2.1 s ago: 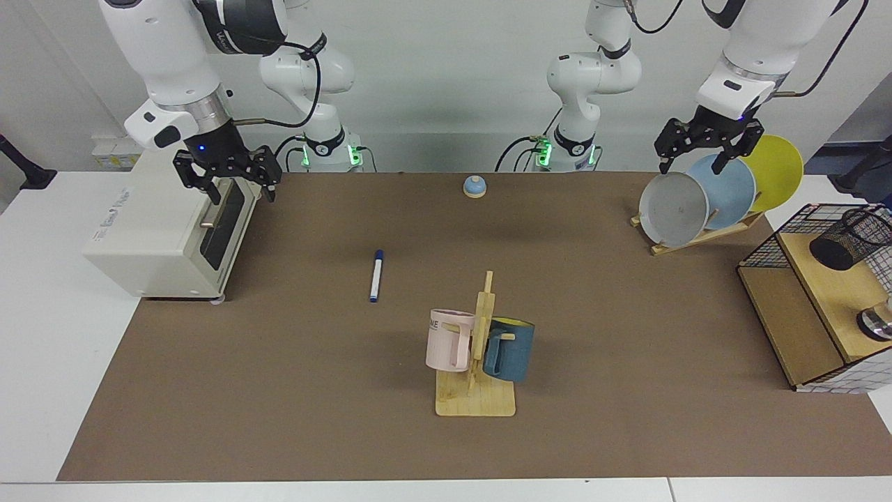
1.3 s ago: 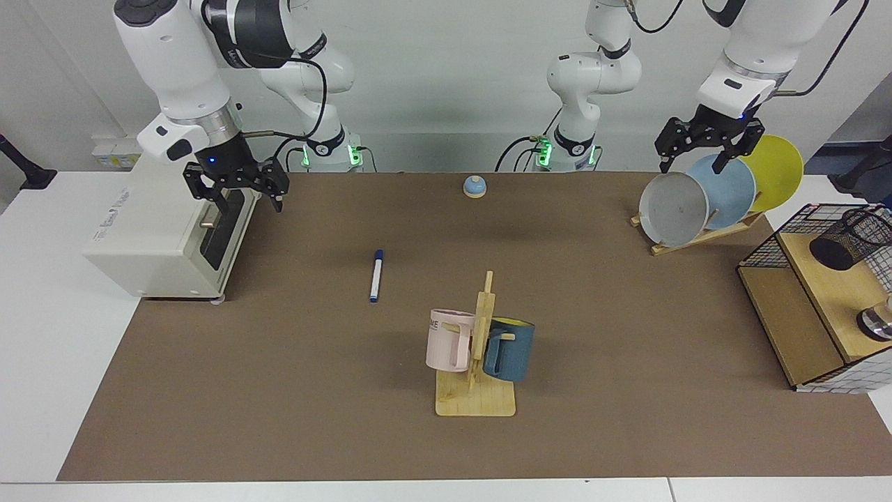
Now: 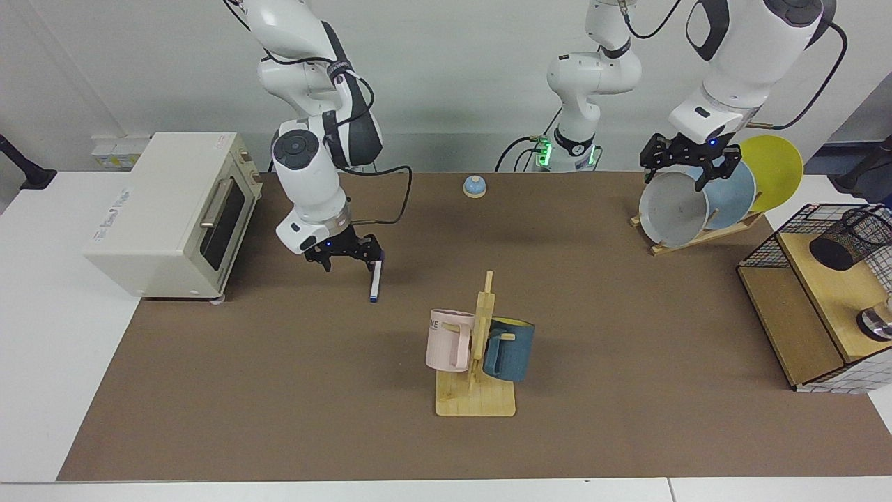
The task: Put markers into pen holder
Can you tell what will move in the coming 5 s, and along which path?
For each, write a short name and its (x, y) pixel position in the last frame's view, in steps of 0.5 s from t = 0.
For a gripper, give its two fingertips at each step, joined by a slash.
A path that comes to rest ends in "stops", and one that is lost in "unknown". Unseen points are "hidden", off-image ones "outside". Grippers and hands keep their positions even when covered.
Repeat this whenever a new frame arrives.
white marker with blue cap: (376, 276) (376, 276) (376, 276) (376, 276) (378, 276) (384, 259) (402, 225) (442, 207) (469, 197) (480, 194) (485, 194)
robot's left gripper: (649, 181)/(696, 188) (648, 186)/(696, 192) (648, 186)/(696, 193) (649, 186)/(696, 193) (649, 186)/(697, 193) (648, 181)/(696, 189) (612, 176)/(660, 189) (574, 166)/(612, 194) (538, 169)/(567, 201) (510, 174)/(535, 207) (500, 181)/(517, 205)
robot's right gripper: (330, 269)/(370, 268) (349, 283)/(386, 284) (354, 291)/(388, 292) (365, 291)/(386, 292) (375, 292)/(381, 292) (374, 275)/(381, 276) (388, 240)/(395, 242) (423, 221)/(429, 224) (448, 209)/(452, 213) (458, 204)/(462, 208) (464, 204)/(468, 208)

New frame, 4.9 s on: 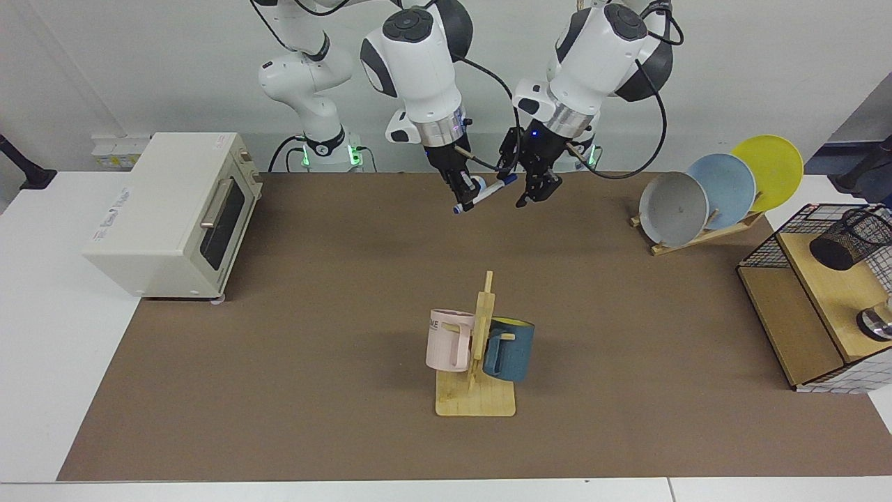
white marker with blue cap: (485, 194) (487, 198) (490, 201) (525, 215) (586, 229) (676, 234) (768, 226) (856, 216) (889, 218) (881, 226) (867, 231)
robot's left gripper: (500, 178)/(519, 206) (500, 190)/(504, 197) (503, 193)/(508, 199) (537, 206)/(541, 211) (590, 218)/(596, 223) (696, 221)/(702, 225) (801, 201)/(808, 206) outside outside outside outside
robot's right gripper: (464, 204)/(468, 208) (465, 207)/(469, 212) (460, 201)/(474, 215) (364, 200)/(401, 212) (268, 191)/(316, 192) (252, 189)/(301, 189) (218, 189)/(265, 194) stops

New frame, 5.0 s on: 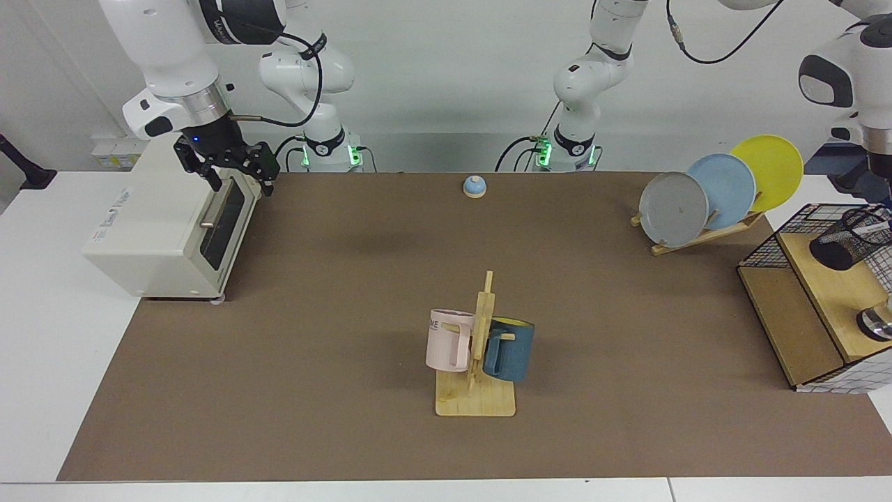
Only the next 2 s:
robot's left gripper: outside (777, 210)/(817, 240) (658, 217)/(710, 232) (641, 223)/(690, 222) (649, 206)/(698, 204)

